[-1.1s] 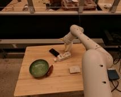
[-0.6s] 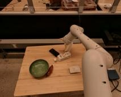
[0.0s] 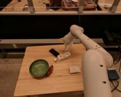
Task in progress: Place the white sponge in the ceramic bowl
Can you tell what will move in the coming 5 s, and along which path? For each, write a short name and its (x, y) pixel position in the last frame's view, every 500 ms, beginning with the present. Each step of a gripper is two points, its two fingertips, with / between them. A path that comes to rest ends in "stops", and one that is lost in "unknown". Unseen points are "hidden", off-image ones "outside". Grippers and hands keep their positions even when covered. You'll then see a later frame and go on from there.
robot's right gripper: (64, 50)/(58, 41) (64, 50)/(58, 41) (67, 53)/(61, 44) (68, 54)/(62, 45) (73, 59)/(66, 49) (74, 64)/(68, 54) (74, 66)/(69, 57) (73, 70)/(68, 60) (73, 71)/(68, 62) (72, 70)/(69, 64) (72, 69)/(69, 63)

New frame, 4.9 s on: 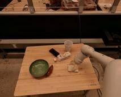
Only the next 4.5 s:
white sponge: (73, 69) (73, 68) (73, 68) (71, 66) (67, 62) (59, 60) (49, 60) (43, 62) (39, 64) (38, 66)
robot's right gripper: (72, 69)/(69, 63) (71, 68)/(70, 65) (71, 67)/(70, 65) (71, 67)/(69, 64) (67, 61)/(65, 58) (57, 60)/(55, 57) (47, 60)/(45, 57) (42, 62)/(39, 59) (39, 65)/(34, 59) (39, 65)/(33, 58)

